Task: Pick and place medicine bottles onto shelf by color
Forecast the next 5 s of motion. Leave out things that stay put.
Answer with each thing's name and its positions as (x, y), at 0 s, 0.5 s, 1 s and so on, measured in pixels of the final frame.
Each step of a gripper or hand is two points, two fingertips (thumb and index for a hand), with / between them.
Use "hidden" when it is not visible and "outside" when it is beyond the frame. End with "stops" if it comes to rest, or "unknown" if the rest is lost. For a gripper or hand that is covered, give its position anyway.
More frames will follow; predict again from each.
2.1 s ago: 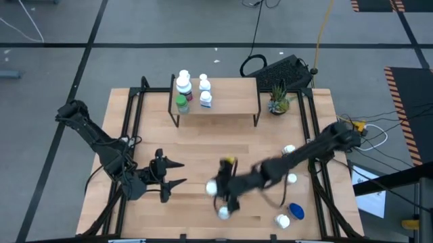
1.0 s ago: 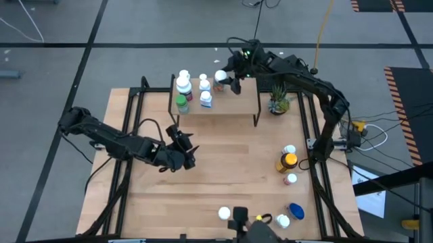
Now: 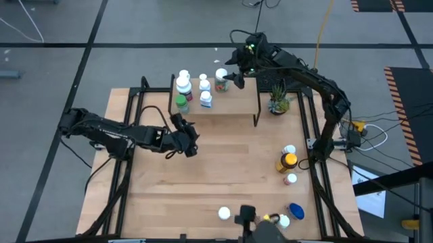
round white pill bottle: (224, 213) (224, 213) (224, 213) (224, 213) (224, 213) (224, 213) (225, 211) (229, 203) (228, 159) (225, 106) (224, 96)
robot's left gripper: (195, 123)/(200, 134) (207, 149)/(206, 162) (212, 151)/(211, 163) (224, 163)/(222, 175) (223, 195)/(216, 209) (231, 206)/(219, 220) (230, 209)/(220, 219) (231, 207)/(224, 215) (231, 140)/(232, 151) (224, 91)/(228, 99) (224, 90)/(228, 99)
robot's right gripper: (223, 77)/(225, 64) (238, 108)/(245, 96) (228, 130)/(232, 115) (231, 134)/(233, 117) (236, 132)/(238, 116) (237, 130)/(239, 114) (237, 130)/(239, 114) (237, 130)/(239, 113) (254, 129)/(256, 112) stops

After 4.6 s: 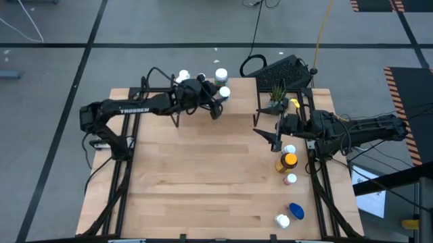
robot's left gripper: (223, 88)/(228, 97) (223, 89)/(228, 98) (221, 86)/(227, 97) (219, 82)/(226, 95) (227, 118)/(231, 133) (264, 146)/(263, 162) (288, 149)/(286, 165) (293, 150)/(290, 164) (292, 150)/(290, 165) (292, 155)/(290, 164) (288, 155)/(286, 165)
robot's right gripper: (253, 128)/(256, 110) (253, 128)/(257, 110) (253, 128)/(257, 110) (253, 129)/(256, 111) (252, 132)/(255, 114) (261, 151)/(259, 131) (264, 154)/(262, 134) stops

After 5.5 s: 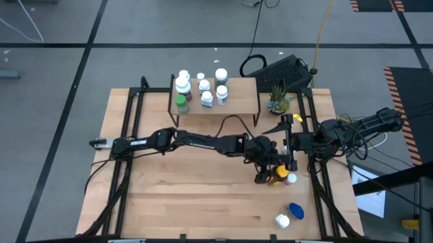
amber bottle with yellow cap: (278, 175) (274, 185) (275, 185) (276, 180) (275, 177) (275, 177) (276, 177) (276, 176) (271, 169) (245, 136) (224, 108)
robot's left gripper: (282, 166)/(279, 176) (274, 177)/(271, 186) (272, 179)/(270, 187) (269, 170)/(268, 179) (266, 164)/(266, 175) (277, 164)/(277, 183) (281, 165)/(282, 183) (282, 168)/(282, 183) (279, 166)/(280, 176) (251, 134)/(255, 145) (227, 99)/(230, 109)
robot's right gripper: (264, 154)/(263, 134) (264, 155)/(262, 135) (264, 155)/(262, 135) (264, 155)/(262, 135) (266, 154)/(263, 134) (266, 154)/(264, 134) (266, 153)/(264, 134) (266, 153)/(264, 133) (266, 152)/(265, 132) (268, 138)/(269, 120) (270, 135)/(272, 119)

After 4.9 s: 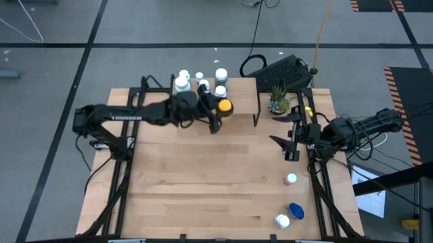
amber bottle with yellow cap: (224, 109) (222, 105) (221, 101) stops
white bottle with blue label: (289, 151) (289, 151) (289, 151) (289, 151) (289, 151) (289, 151) (289, 151) hidden hidden hidden (270, 128)
robot's left gripper: (227, 101)/(231, 111) (225, 92)/(228, 102) (224, 89)/(227, 100) (221, 84)/(226, 95) (221, 83)/(227, 95) (212, 95)/(218, 107) (207, 133)/(209, 142) (208, 139)/(210, 147) stops
robot's right gripper: (270, 135)/(272, 119) (270, 136)/(272, 119) (270, 136)/(272, 119) (270, 136)/(272, 119) (269, 136)/(271, 120) (260, 142)/(262, 126) (265, 124)/(273, 113) (286, 146)/(293, 138) (286, 150)/(294, 142) (287, 153)/(294, 146) (279, 144)/(283, 137)

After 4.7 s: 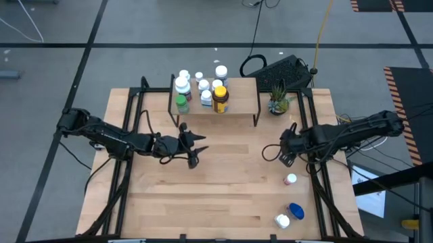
white bottle with blue label: hidden (270, 128) (256, 102) (245, 82) (247, 82) (248, 81) (250, 78) (247, 84) stops
human hand: outside outside outside outside (286, 241)/(286, 232) (289, 241)/(287, 232) (300, 240)/(294, 226) (294, 241)/(287, 229) (287, 240)/(282, 230) (284, 241)/(285, 232) (286, 242)/(290, 235)
robot's right gripper: (285, 153)/(290, 147) (273, 131)/(276, 124) (256, 98)/(256, 89) (248, 88)/(247, 80) (250, 85)/(249, 78) (251, 86)/(250, 78) (255, 80)/(255, 72) (250, 87)/(250, 80) (247, 88)/(246, 79) (248, 85)/(248, 73) (250, 88)/(251, 77)

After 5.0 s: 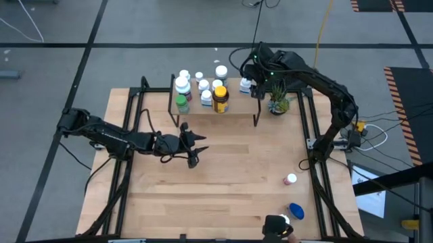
pink bottle with white cap: (290, 180) (290, 180) (290, 180) (290, 180) (290, 180) (290, 180) (290, 180) (290, 180) (289, 178) (268, 157) (252, 114)
human hand: (286, 242)/(290, 235) (283, 241)/(281, 231) (284, 240)/(282, 231) outside outside outside outside outside outside outside outside
robot's right gripper: (250, 88)/(251, 77) (243, 89)/(244, 77) (243, 84)/(244, 73) (251, 89)/(253, 76) (265, 132)/(267, 117) (285, 171)/(289, 159) (293, 180)/(298, 169) (292, 181)/(295, 169) (291, 178)/(292, 171) (271, 160)/(273, 153) (246, 96)/(250, 91)

